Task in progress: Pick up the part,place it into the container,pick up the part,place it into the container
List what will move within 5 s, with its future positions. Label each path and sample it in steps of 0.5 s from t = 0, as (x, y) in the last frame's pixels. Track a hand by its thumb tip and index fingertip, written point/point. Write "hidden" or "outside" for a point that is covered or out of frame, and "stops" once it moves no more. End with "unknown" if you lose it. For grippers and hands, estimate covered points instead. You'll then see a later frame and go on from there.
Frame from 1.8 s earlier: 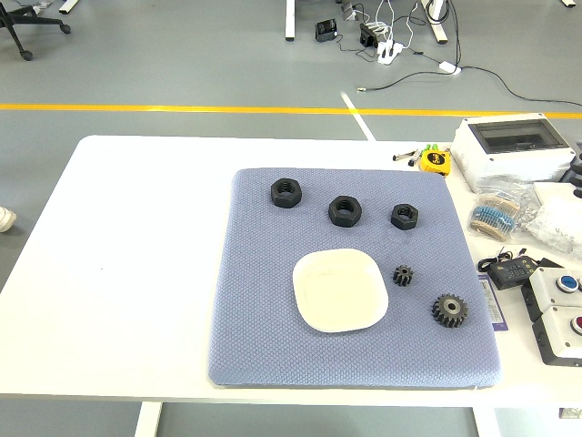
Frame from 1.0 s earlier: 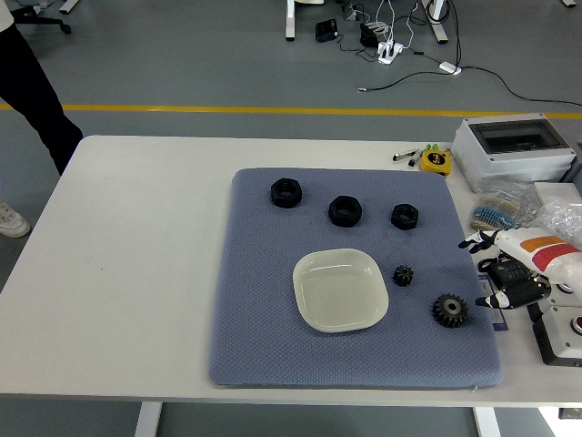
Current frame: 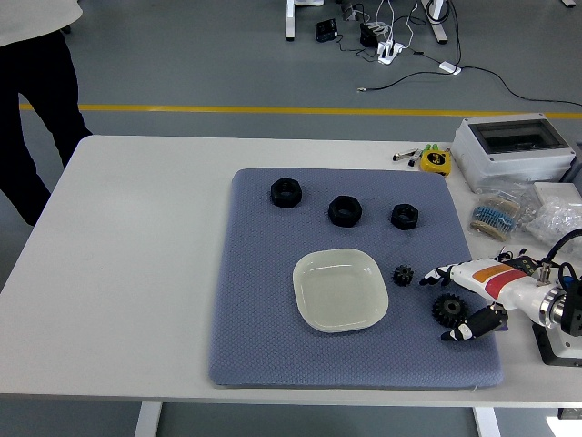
large black gear: (450, 310) (450, 307) (452, 305) (446, 290) (407, 270) (362, 273) (346, 288) stops
white and black robot hand: (442, 338)/(420, 283) (441, 327)/(429, 294) (442, 323)/(434, 299) (433, 307)/(426, 283) (394, 288)/(386, 264) (352, 294)/(341, 269) (345, 313)/(313, 267) (357, 297)/(319, 230) (388, 263)/(368, 204) (396, 278)/(379, 230) (399, 287)/(387, 252)
human hand with bead bracelet on the left: outside outside outside outside outside outside (25, 46)/(18, 51) outside (27, 118)/(32, 127) (195, 214)/(193, 231) (302, 271)/(293, 292)
human hand with black watch on the right: outside outside outside outside outside outside outside (80, 33)/(76, 36) (151, 53)/(156, 60) (201, 32)/(204, 38) (246, 28)/(245, 34)

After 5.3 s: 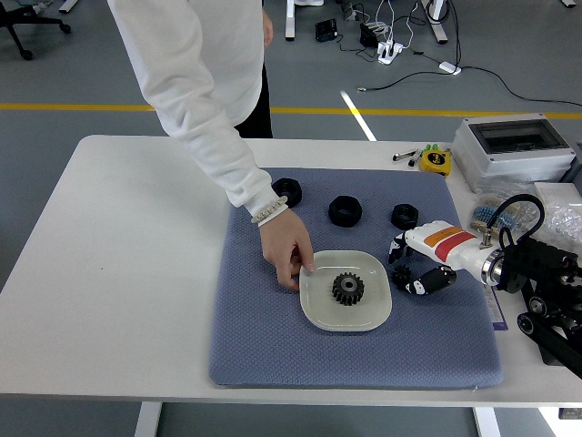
small black gear: (402, 275) (404, 276) (408, 274) (412, 256) (390, 256) (361, 273) (350, 282) stops
white and black robot hand: (398, 287)/(390, 261) (402, 287)/(397, 268) (407, 284)/(400, 264) (411, 267)/(401, 246) (390, 268)/(377, 246) (364, 285)/(347, 264) (355, 292)/(338, 273) (352, 293)/(337, 272) (363, 266)/(342, 236) (419, 181)/(416, 147) (521, 162)/(517, 131)
human hand with bead bracelet on the left: (311, 269)/(299, 290) (316, 265)/(300, 290) (214, 172)/(213, 192) (71, 115)/(76, 123) (5, 112)/(12, 115) outside outside outside outside outside outside
human hand with black watch on the right: (267, 39)/(266, 47) (262, 44)/(259, 52) (241, 52)/(242, 57) (226, 58)/(230, 59) (181, 63)/(188, 66) (124, 49)/(130, 52) (73, 37)/(80, 41) (32, 36)/(40, 40) outside outside outside

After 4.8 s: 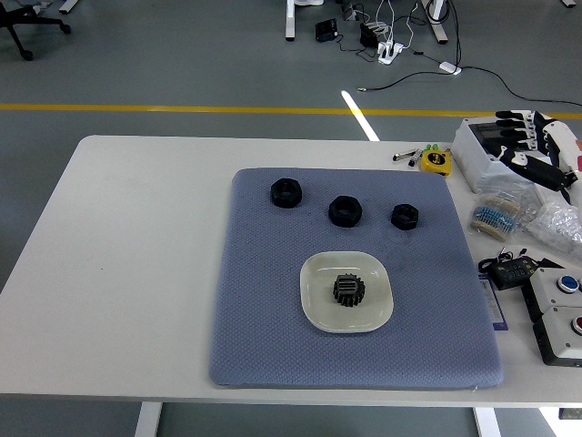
white and black robot hand: (491, 149)/(496, 114) (566, 182)/(548, 157) (570, 199)/(550, 176) (573, 202)/(552, 179) (574, 193)/(553, 174) (570, 185)/(546, 178) (572, 180)/(545, 180) (579, 181)/(551, 178) (580, 179)/(555, 175) (580, 177)/(556, 172) (580, 178)/(550, 176)

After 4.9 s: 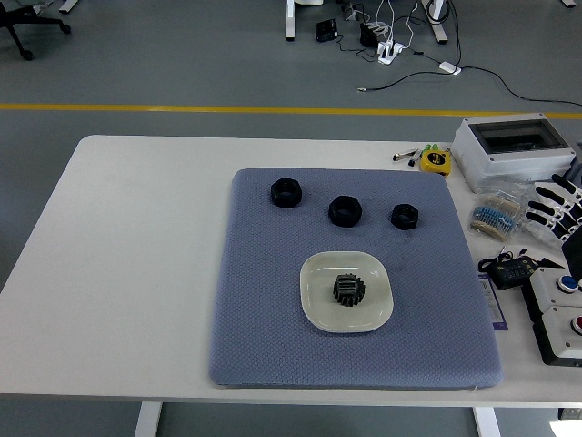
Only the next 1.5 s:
white and black robot hand: (580, 178)/(552, 176) (576, 178)/(542, 179) (574, 180)/(539, 182) (573, 182)/(537, 184)

